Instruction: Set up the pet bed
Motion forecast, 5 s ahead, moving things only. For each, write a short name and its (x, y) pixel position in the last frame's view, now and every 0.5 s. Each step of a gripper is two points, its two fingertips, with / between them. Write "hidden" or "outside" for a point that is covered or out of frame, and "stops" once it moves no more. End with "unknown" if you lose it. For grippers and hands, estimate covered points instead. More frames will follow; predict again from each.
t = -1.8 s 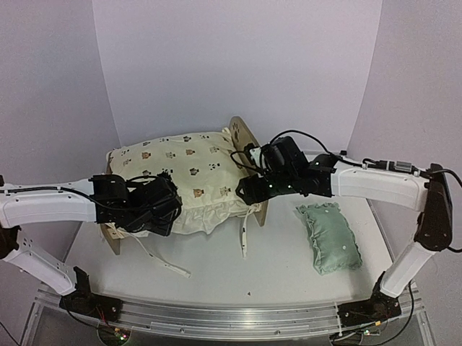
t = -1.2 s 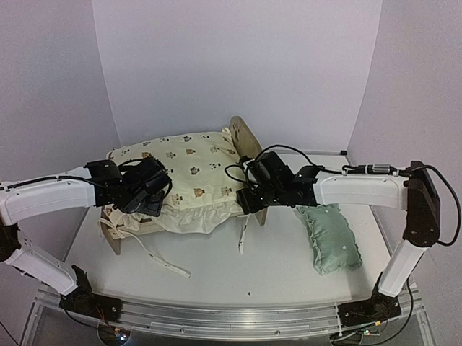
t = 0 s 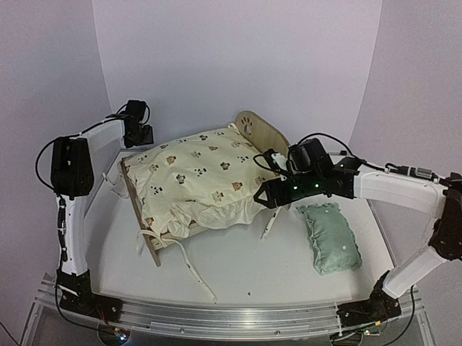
wooden pet bed frame: (208, 188) (209, 190) (203, 195) (202, 199) (206, 201) (212, 203) (214, 205) stops
cream bear-print ruffled cushion: (199, 182) (196, 185) (193, 190) (201, 195) (207, 198) (213, 201) (216, 204) stops
robot's left gripper: (135, 143)/(149, 140) (131, 169)/(144, 166) (124, 185)/(136, 180) (126, 204)/(137, 198) (148, 250)/(161, 246) (162, 264)/(175, 261) (155, 263)/(170, 261) (145, 236)/(167, 238) (139, 170)/(166, 173) (138, 136)/(161, 142) (144, 136)/(159, 140)
robot's right gripper: (255, 199)/(271, 194) (245, 223)/(256, 219) (249, 229)/(260, 223) (267, 222)/(277, 215) (261, 191)/(272, 186) (261, 179)/(272, 174) (267, 178)/(286, 169) (258, 169)/(284, 158) (269, 180)/(296, 174) (275, 212)/(299, 205) (267, 231)/(290, 221)

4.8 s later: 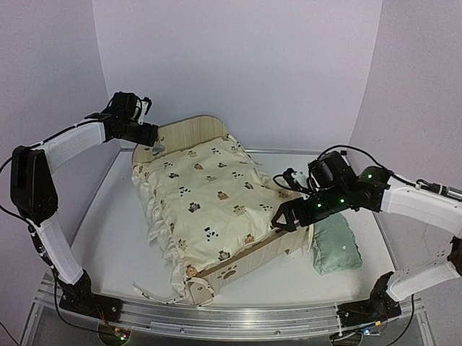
wooden pet bed frame: (215, 205) (218, 204) (219, 203) (209, 200) (198, 193) (205, 186) (229, 186) (241, 186) (248, 187) stops
cream bear-print ruffled cushion: (216, 204) (218, 202) (219, 201) (211, 199) (203, 193) (213, 186) (234, 185) (246, 185) (253, 185) stops
small green pillow: (331, 238) (331, 238) (331, 238) (332, 237) (333, 237) (333, 237) (333, 237) (339, 238) (344, 239) stops
robot's left gripper: (135, 132)/(156, 137) (151, 138)/(159, 141) (151, 137)/(159, 140) (144, 142)/(152, 144) (125, 152)/(134, 151) (130, 165)/(139, 162) (150, 174)/(157, 170) (168, 174)/(176, 170) (168, 199)/(183, 193) (166, 197)/(175, 195) (164, 198)/(173, 196)
robot's right gripper: (273, 223)/(296, 216) (273, 232)/(296, 222) (300, 252)/(315, 248) (282, 250)/(296, 244) (282, 225)/(296, 221) (296, 207)/(312, 205) (307, 183)/(332, 181) (306, 184)/(330, 184) (256, 194)/(276, 189) (190, 193)/(209, 184) (183, 206)/(197, 194)

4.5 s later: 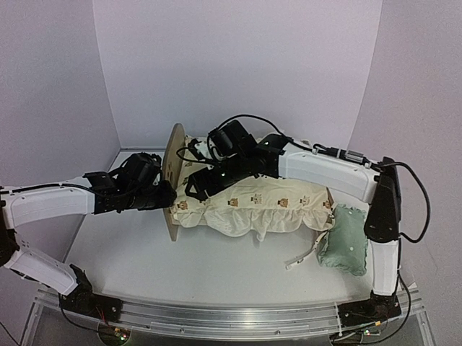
cream bear-print ruffled cushion: (252, 185) (254, 184) (255, 184) (259, 181) (264, 178) (269, 176) (272, 175) (270, 175) (266, 177) (261, 180) (260, 182)
robot's left gripper: (166, 197)/(175, 195) (164, 198)/(173, 196) (164, 197)/(172, 196) (164, 168)/(175, 169) (186, 169)/(200, 175) (199, 170)/(212, 177) (209, 164)/(213, 166) (204, 161)/(204, 161) (179, 143)/(179, 143) (165, 167)/(165, 167) (168, 176)/(168, 176)
robot's right gripper: (187, 193)/(206, 184) (184, 206)/(197, 195) (195, 195)/(196, 195) (207, 169)/(208, 168) (219, 152)/(220, 151) (231, 137)/(232, 137) (233, 133)/(234, 133) (234, 135)/(235, 135) (227, 139)/(228, 139) (212, 160)/(213, 160) (216, 176)/(217, 176)

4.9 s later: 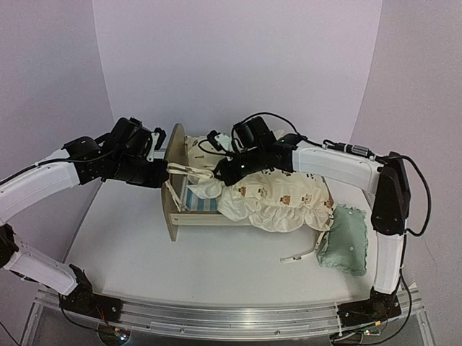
robot's left gripper: (167, 177)/(167, 177) (168, 157)/(168, 157) (171, 166)/(171, 166) (175, 178)/(175, 178) (183, 192)/(183, 192) (187, 197)/(187, 197) (173, 204)/(180, 206) (176, 201)/(187, 203) (159, 197)/(175, 200) (149, 200)/(171, 205) (160, 200)/(176, 203)
robot's right gripper: (215, 175)/(216, 175) (217, 171)/(217, 171) (218, 183)/(218, 183) (223, 189)/(223, 189) (224, 189)/(225, 188) (225, 187)/(226, 187) (221, 187)/(222, 187) (219, 189)/(222, 188) (210, 191)/(225, 185) (211, 185)/(230, 177) (219, 235)/(232, 220)

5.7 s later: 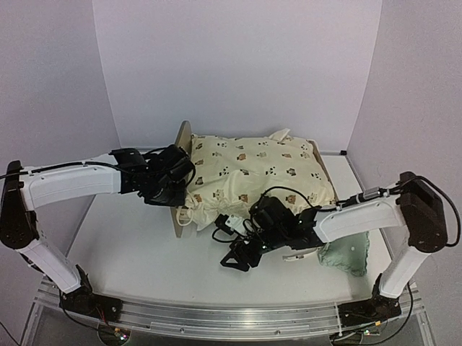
robot's left gripper: (173, 196)/(175, 196) (174, 187)/(177, 187) (174, 185)/(177, 185) (175, 185)/(177, 185) (173, 187)/(176, 187) (171, 194)/(174, 194) (171, 191)/(173, 191) (166, 193)/(175, 194) (175, 236)/(190, 239) (169, 174)/(190, 176) (169, 160)/(189, 164)
robot's right gripper: (222, 262)/(231, 248) (204, 259)/(212, 243) (188, 236)/(199, 224) (185, 226)/(193, 218) (188, 222)/(188, 222) (187, 244)/(187, 244) (178, 262)/(178, 262) (180, 259)/(180, 259) (184, 260)/(184, 260) (193, 267)/(193, 267) (189, 277)/(189, 277)

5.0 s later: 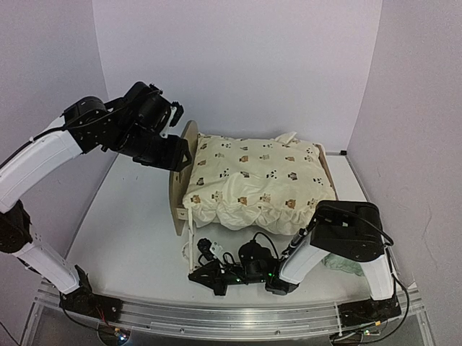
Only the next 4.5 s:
robot's left gripper: (170, 159)/(190, 162) (161, 194)/(174, 198) (165, 201)/(180, 204) (163, 231)/(178, 235) (172, 241)/(185, 245) (170, 239)/(184, 243) (150, 234)/(174, 242) (152, 242)/(174, 246) (162, 270)/(180, 275) (168, 284)/(183, 290)
robot's right gripper: (189, 277)/(189, 277) (185, 279)/(185, 279) (200, 278)/(200, 278) (217, 273)/(217, 273) (225, 265)/(225, 265) (219, 270)/(219, 270) (182, 288)/(182, 288) (199, 287)/(199, 287) (200, 287)/(203, 282) (206, 283)/(212, 275)

